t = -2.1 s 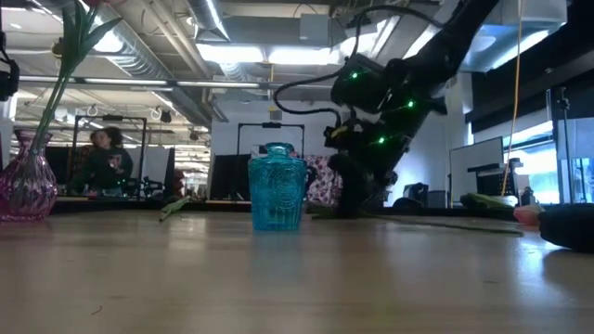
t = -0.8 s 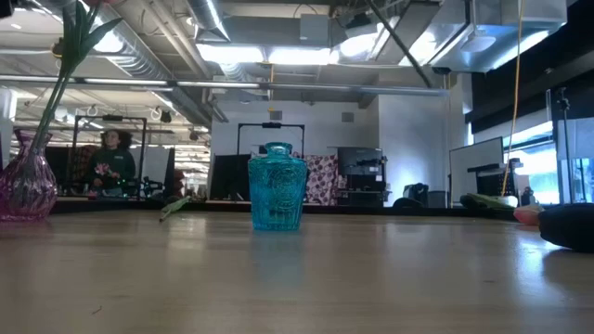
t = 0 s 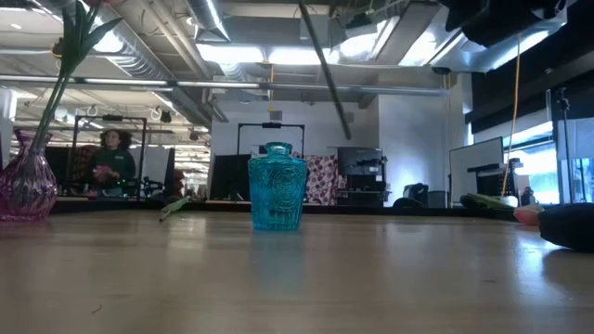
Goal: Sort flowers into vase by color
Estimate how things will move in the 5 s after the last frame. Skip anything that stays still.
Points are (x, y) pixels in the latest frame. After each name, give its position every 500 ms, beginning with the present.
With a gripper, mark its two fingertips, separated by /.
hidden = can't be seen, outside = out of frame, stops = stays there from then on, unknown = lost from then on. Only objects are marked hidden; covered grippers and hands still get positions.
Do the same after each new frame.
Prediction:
pink tulip with green stem: (325, 67) (316, 72) (312, 69) (322, 63) hidden hidden (58, 48) (49, 55) (37, 62) (27, 65) (38, 74)

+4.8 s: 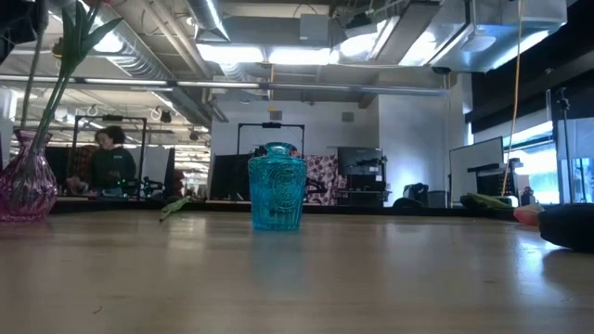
pink tulip with green stem: (33, 67) (45, 85) (33, 78) (31, 71) stops
pink tulip with green stem: (543, 216) (543, 216) (543, 216) (543, 216) (543, 216) (543, 216) (543, 216) (537, 218) (428, 126) (348, 58) hidden
pink glass vase: (26, 180) (26, 180) (22, 180) (12, 179) stops
robot's right gripper: outside outside outside outside (276, 3)/(299, 24) (404, 158)/(427, 152) (532, 213)/(555, 197) (566, 226)/(573, 222) (450, 181)/(450, 181) (290, 1)/(291, 2) outside

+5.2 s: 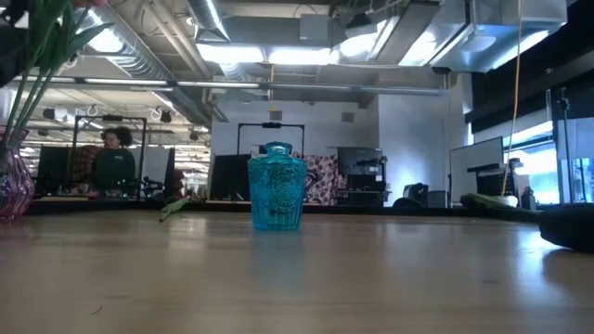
pink tulip with green stem: hidden hidden (74, 56) (108, 54) (147, 78) (152, 78) (131, 75) (89, 72) (47, 68) (12, 51) hidden

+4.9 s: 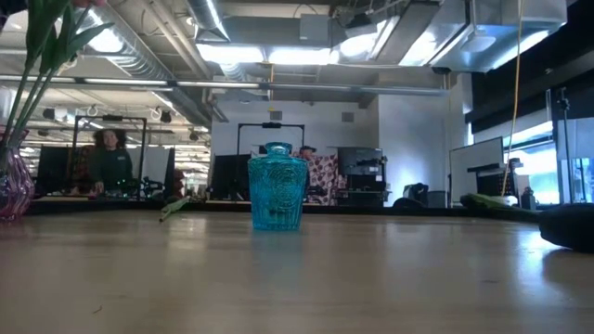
pink tulip with green stem: hidden (8, 74) (7, 78) (8, 76) (6, 66) (5, 55) (6, 53) (8, 56) (10, 59) (13, 60) (17, 60)
robot's left gripper: outside outside outside outside outside outside (39, 40)/(39, 40) (25, 28)/(11, 19) (15, 30)/outside outside outside

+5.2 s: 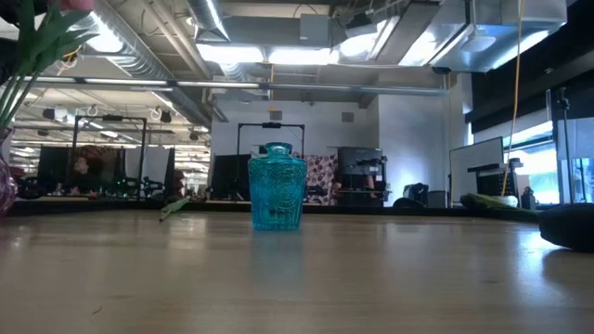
dark blue tulip: (569, 227) (569, 227) (569, 227) (569, 227) (569, 227) (566, 229) (513, 186) (358, 54) (299, 37) (275, 62) (264, 79)
robot's right gripper: outside outside outside outside (481, 107)/(485, 117) outside outside (387, 87)/(387, 88) outside outside outside

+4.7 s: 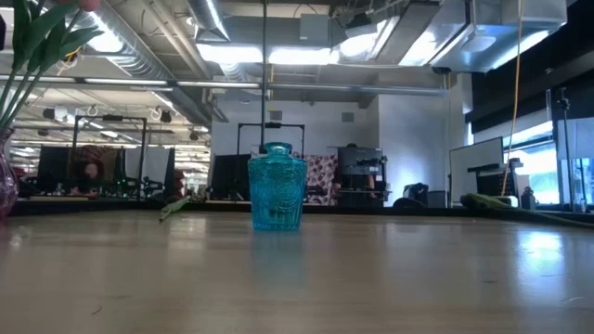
dark blue tulip: (264, 74) (264, 82) (264, 90) (253, 89) stops
long-stemmed tulip with green leaves: (509, 209) (509, 209) (509, 209) (509, 209) (509, 209) (509, 209) (512, 210) (515, 211) (483, 207) (433, 214) (398, 220)
robot's right gripper: outside outside outside/(280, 7) (346, 16)/(363, 24) (438, 127)/(454, 119) (494, 181)/(507, 174) (520, 213)/(535, 207) (536, 214)/(538, 212) (486, 203)/(487, 203) (424, 189)/(425, 190) (374, 166)/(385, 172)

